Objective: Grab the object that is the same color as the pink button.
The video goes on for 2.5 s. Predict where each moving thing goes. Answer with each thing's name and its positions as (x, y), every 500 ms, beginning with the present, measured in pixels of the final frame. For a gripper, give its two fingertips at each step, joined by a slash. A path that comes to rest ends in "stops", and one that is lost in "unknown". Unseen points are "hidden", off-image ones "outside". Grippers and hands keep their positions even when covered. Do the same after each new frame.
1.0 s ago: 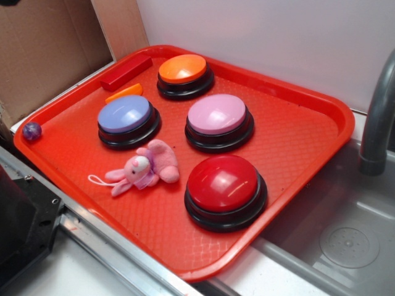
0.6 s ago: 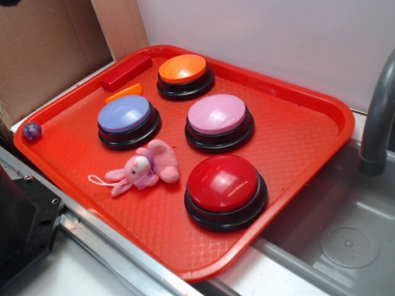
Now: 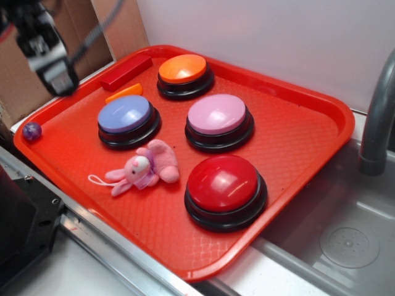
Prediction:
pink plush bunny: (147, 167) (147, 167) (147, 167) (143, 165) (141, 153) (125, 89)
robot's right gripper: (63, 61)/(76, 83) (126, 119)/(126, 150) (148, 146)/(145, 183) (150, 159)/(148, 195) (148, 162)/(148, 187) (120, 91)/(134, 105)

